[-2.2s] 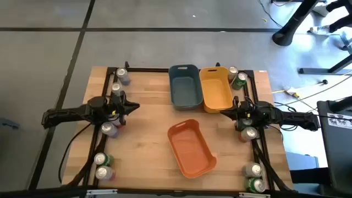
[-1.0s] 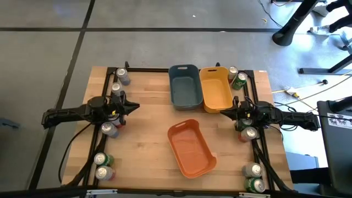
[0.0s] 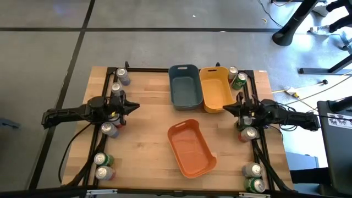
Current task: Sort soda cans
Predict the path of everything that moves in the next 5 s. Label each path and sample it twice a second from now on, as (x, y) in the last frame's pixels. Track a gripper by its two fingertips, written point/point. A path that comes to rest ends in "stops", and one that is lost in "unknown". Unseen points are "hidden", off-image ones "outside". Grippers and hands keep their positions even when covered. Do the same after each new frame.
robot's right gripper: (223, 107)/(223, 107) (224, 99)/(224, 99) (229, 103)/(229, 103) (240, 112)/(240, 112) (242, 121)/(249, 116) (241, 120)/(250, 113) (241, 121)/(251, 113) (239, 120)/(248, 113) (239, 123)/(249, 116) (240, 125)/(249, 118) (241, 127)/(249, 120)

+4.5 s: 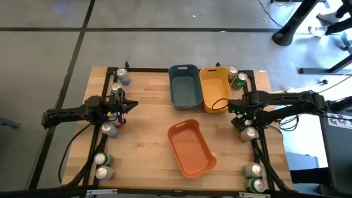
green soda can: (243, 124) (239, 123) (235, 123) (226, 108) (218, 91) (214, 85) (212, 83) (210, 82) (209, 81) stops
robot's right gripper: (240, 125)/(249, 118) (241, 127)/(249, 120) (236, 124)/(243, 117) (227, 115)/(233, 109) (220, 93)/(227, 86) (214, 87)/(221, 81) (211, 84)/(218, 78) (212, 78)/(219, 73) (210, 82)/(216, 77) (208, 81)/(215, 75) (206, 82)/(214, 75)

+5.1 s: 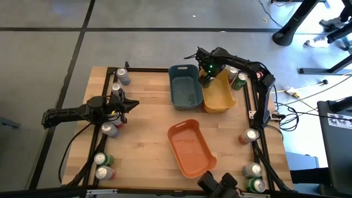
green soda can: (239, 81) (239, 81) (239, 81) (239, 81) (239, 81) (239, 81) (239, 81) (236, 82) (234, 82) (233, 80) (231, 77)
robot's right gripper: (206, 83)/(215, 76) (211, 79)/(220, 70) (229, 74)/(241, 67) (235, 77)/(247, 71) (234, 78)/(246, 73) (234, 75)/(247, 72) (235, 80)/(247, 75) (229, 85)/(240, 80) (230, 84)/(239, 81) (235, 85)/(244, 81) (234, 84)/(244, 79)

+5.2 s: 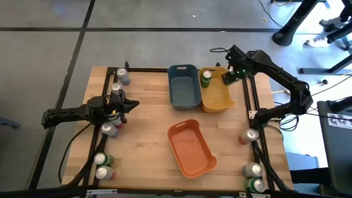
green soda can: (231, 76) (222, 78) (218, 79) stops
robot's right gripper: (229, 79)/(239, 74) (220, 79)/(229, 74) (216, 81)/(223, 75) (214, 81)/(223, 74) (214, 81)/(223, 73) (216, 83)/(225, 74) (217, 111)/(225, 100) (227, 146)/(231, 131) (247, 180)/(249, 164) outside/(245, 184) (252, 195)/(257, 180)

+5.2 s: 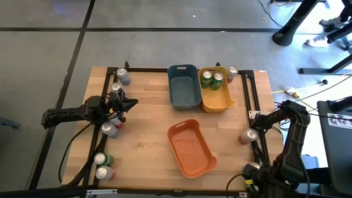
green soda can: (255, 185) hidden hidden hidden hidden hidden hidden hidden hidden (207, 120) (211, 87)
orange plastic bin: (192, 148) (192, 148) (192, 148) (192, 148) (192, 148) (192, 148) (192, 148) (192, 148) (188, 148) (184, 146) (184, 146)
robot's right gripper: (251, 197)/(257, 183) outside/(262, 183) (255, 194)/(260, 179) (254, 194)/(259, 179) (256, 193)/(261, 178) (256, 193)/(261, 179) (252, 190)/(256, 179) (242, 182)/(247, 170) (219, 154)/(226, 144) (211, 123)/(218, 115) (215, 88)/(224, 82)

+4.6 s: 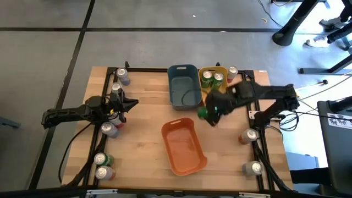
green soda can: (206, 112) (212, 80) (225, 91) (223, 93) (222, 93) (220, 94) (219, 94) stops
robot's left gripper: (138, 101)/(138, 102) (138, 101)/(138, 102) (138, 101)/(139, 102) (138, 101)/(139, 102) (138, 101)/(139, 102) (139, 102)/(139, 103) (139, 102)/(139, 103) (139, 102)/(139, 103) (138, 99)/(139, 104) (136, 93)/(138, 103) (135, 95)/(137, 105)
robot's right gripper: (210, 116)/(218, 108) (217, 85)/(226, 79) (227, 94)/(236, 88) (225, 95)/(233, 89) (224, 95)/(232, 89) (220, 97)/(228, 92) (218, 97)/(227, 91) (217, 95)/(228, 89) (222, 87)/(233, 80) (216, 93)/(227, 84) (209, 104)/(219, 93)

